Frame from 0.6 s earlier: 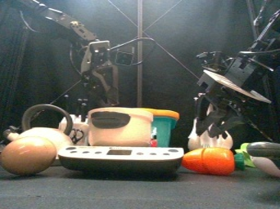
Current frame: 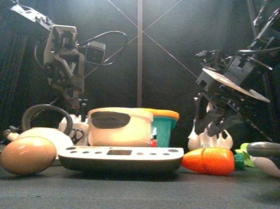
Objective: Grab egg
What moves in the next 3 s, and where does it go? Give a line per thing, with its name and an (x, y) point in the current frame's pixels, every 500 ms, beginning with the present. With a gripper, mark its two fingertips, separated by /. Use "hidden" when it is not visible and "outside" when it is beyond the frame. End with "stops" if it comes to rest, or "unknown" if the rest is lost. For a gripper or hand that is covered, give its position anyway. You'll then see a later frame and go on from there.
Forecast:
brown egg: (28, 156) (28, 156) (28, 156) (28, 156) (27, 151) (28, 141) (28, 132)
left gripper: (68, 112)/(76, 109) (40, 125)/(49, 111) (29, 136)/(43, 116) (26, 144)/(48, 134) (24, 143)/(47, 143) (24, 135)/(45, 137) (23, 128)/(42, 132)

